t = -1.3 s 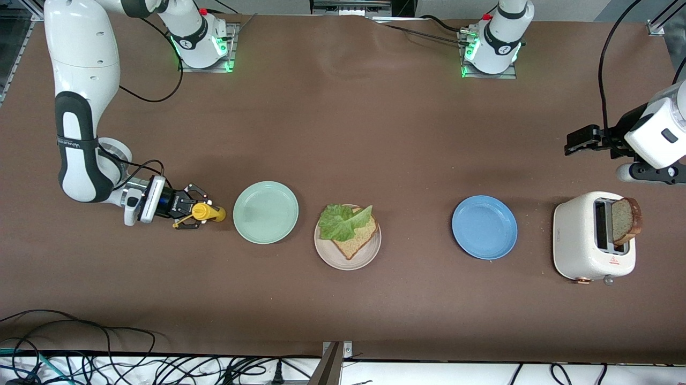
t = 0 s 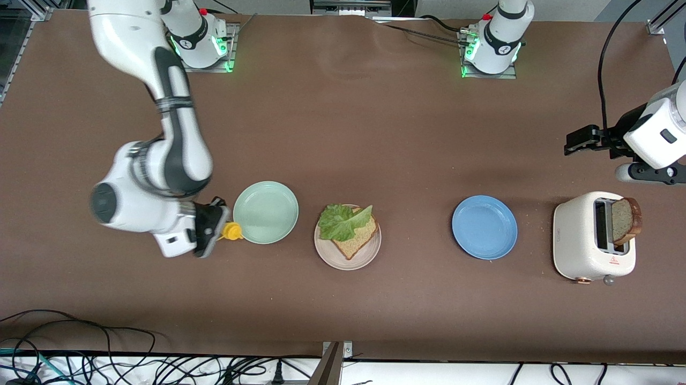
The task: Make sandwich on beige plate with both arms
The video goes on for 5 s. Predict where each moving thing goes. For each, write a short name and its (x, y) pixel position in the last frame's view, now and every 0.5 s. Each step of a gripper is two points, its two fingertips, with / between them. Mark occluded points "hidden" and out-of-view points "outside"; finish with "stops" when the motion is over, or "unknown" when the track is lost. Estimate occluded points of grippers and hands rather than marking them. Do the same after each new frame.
yellow mustard bottle: (227, 231) (241, 222) (254, 214) (268, 205) (255, 212) (225, 228) (198, 230) (192, 203) (202, 189) (202, 181) (210, 187)
robot's left gripper: (567, 150)/(609, 154) (567, 151)/(609, 154) (566, 152)/(609, 155) (560, 159)/(601, 162) (559, 166)/(599, 169) (558, 167)/(599, 170) (580, 168)/(620, 169) (600, 168)/(642, 168) (597, 165)/(638, 169) (606, 164)/(646, 169) (612, 172)/(652, 178)
robot's right gripper: (228, 226)/(229, 223) (241, 219)/(243, 216) (258, 213)/(259, 210) (269, 214)/(270, 211) (258, 219)/(259, 216) (221, 233)/(223, 229) (197, 229)/(200, 225) (201, 205)/(202, 201) (212, 188)/(213, 185) (212, 181)/(213, 177) (218, 189)/(218, 186)

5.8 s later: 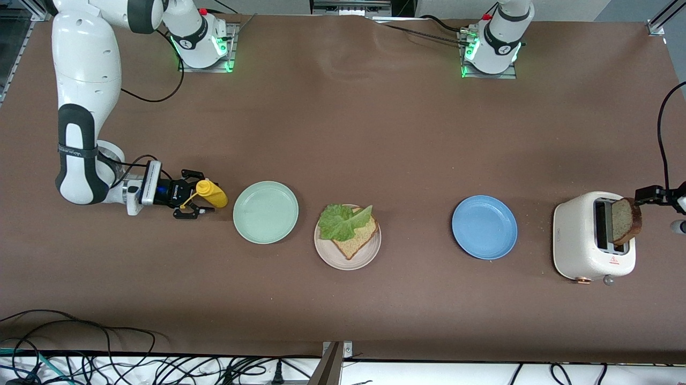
bread slice with brown crust: (626, 220) (626, 220) (630, 222) (633, 224) (618, 201) (602, 178) (546, 163) (454, 155) (389, 172) (344, 189) (339, 211)
robot's left gripper: (638, 202)/(679, 208) (616, 213)/(653, 214) (625, 214)/(640, 214) (643, 213)/(648, 213) (673, 189)/(678, 189) (646, 164)/(650, 164) (554, 148)/(557, 148) (463, 146)/(466, 146) (391, 160)/(394, 159) (344, 178)/(346, 177) (338, 201)/(340, 200)
robot's right gripper: (215, 207)/(218, 186) (195, 206)/(199, 179) (173, 205)/(177, 176) (149, 203)/(155, 175) (119, 187)/(137, 163) (107, 172)/(136, 157) (76, 143)/(115, 143) (58, 129)/(96, 132) stops

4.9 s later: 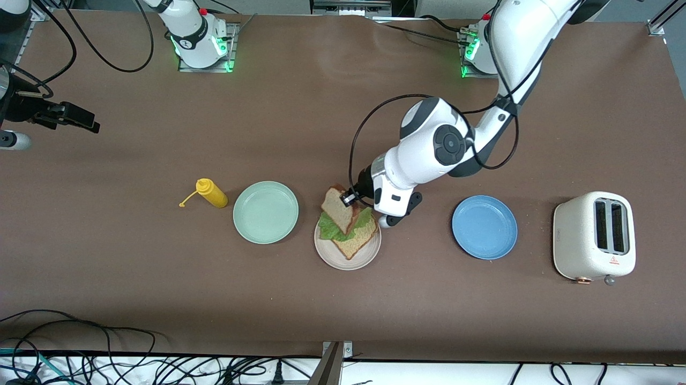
bread slice with brown crust: (340, 210) (338, 215) (336, 221) (336, 226) (337, 228) (342, 229) (347, 227) stops
robot's left gripper: (341, 198)/(344, 196) (335, 210)/(337, 208) (336, 211)/(338, 209) (337, 216)/(339, 215) (338, 216)/(339, 215) (335, 225)/(349, 212) (335, 215)/(357, 198) (340, 204)/(364, 188) (382, 187)/(411, 173) (461, 180)/(496, 168) (538, 162)/(577, 157)

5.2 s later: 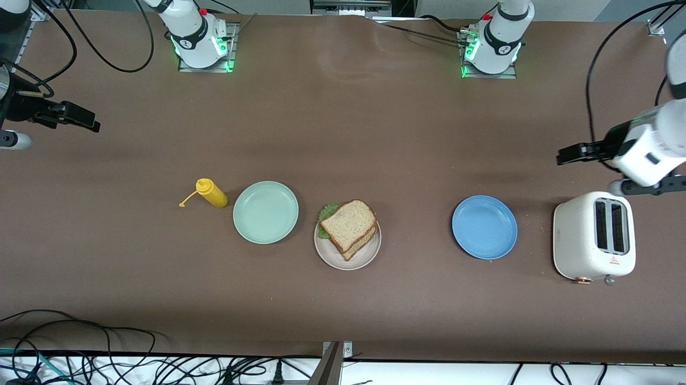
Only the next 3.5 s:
robot's left gripper: (559, 160)/(597, 157) (568, 149)/(607, 150) (572, 146)/(611, 151) stops

